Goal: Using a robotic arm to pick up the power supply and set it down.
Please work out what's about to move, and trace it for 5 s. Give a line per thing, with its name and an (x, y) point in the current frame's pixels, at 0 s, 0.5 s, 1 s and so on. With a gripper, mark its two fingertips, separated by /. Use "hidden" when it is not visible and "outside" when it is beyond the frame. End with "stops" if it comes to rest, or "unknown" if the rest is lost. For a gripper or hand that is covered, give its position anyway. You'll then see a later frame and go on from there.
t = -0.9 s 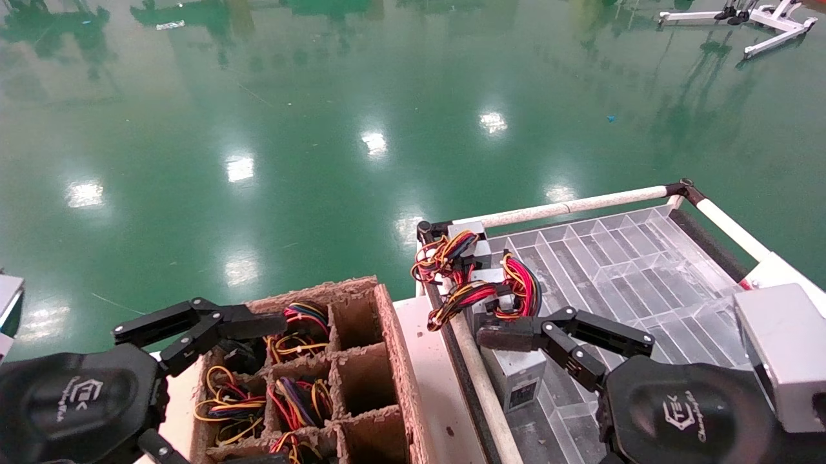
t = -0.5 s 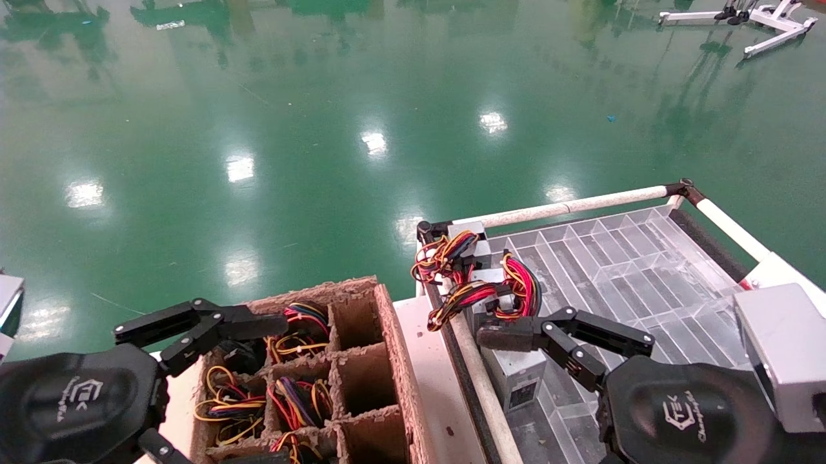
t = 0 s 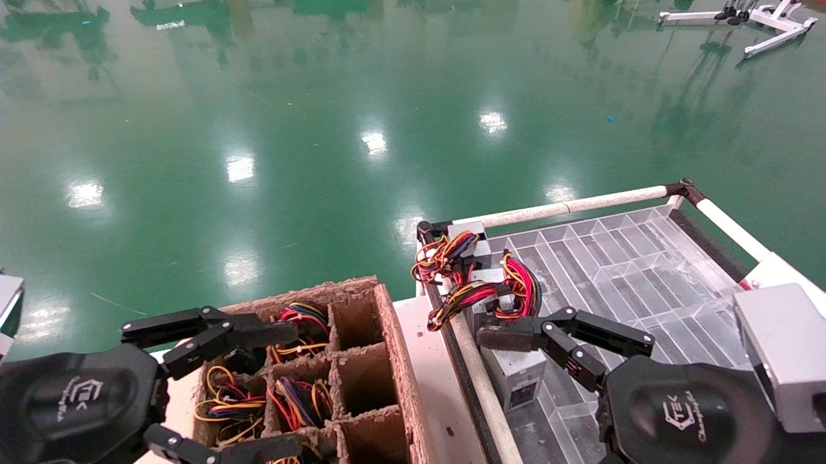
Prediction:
power supply with colored cables: hidden hidden hidden hidden hidden hidden hidden (364, 441) (397, 410) (471, 381) (534, 401)
robot's left gripper: (292, 441)/(291, 324) (305, 410)/(303, 343) (310, 383)/(310, 364) (311, 377)/(310, 370) (310, 390)/(309, 358) (301, 422)/(299, 335) (288, 447)/(288, 321) (284, 454)/(285, 318) stops
robot's right gripper: outside/(487, 371) outside/(442, 428) outside outside outside outside outside outside (435, 405)/(435, 398) (514, 348)/(514, 341) (572, 380)/(571, 374)

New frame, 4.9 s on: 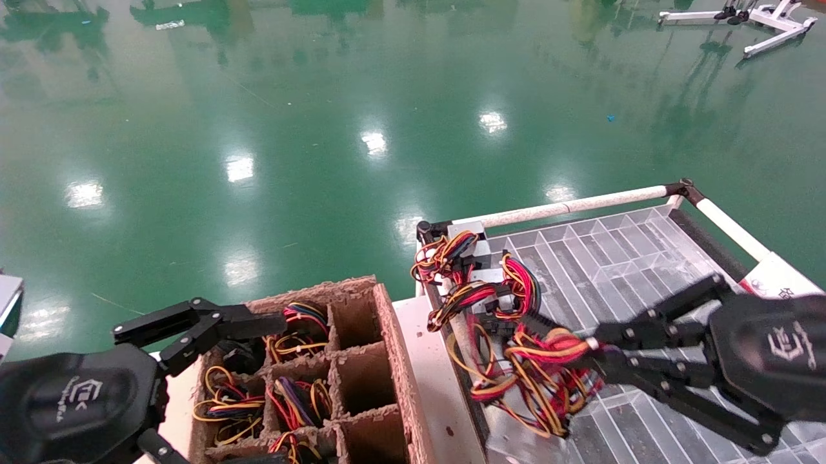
power supply with colored cables: (532, 398) (545, 410) (552, 420) (539, 424) (556, 428) (560, 434) (547, 442) stops
robot's right gripper: (564, 371)/(564, 365) (595, 393)/(594, 387) (578, 408)/(577, 403) (570, 418)/(569, 413) (589, 424)/(588, 420) (592, 428)/(590, 420) (594, 425)/(589, 397) (574, 438)/(565, 372) (535, 461)/(525, 368) outside/(498, 370) outside/(486, 370)

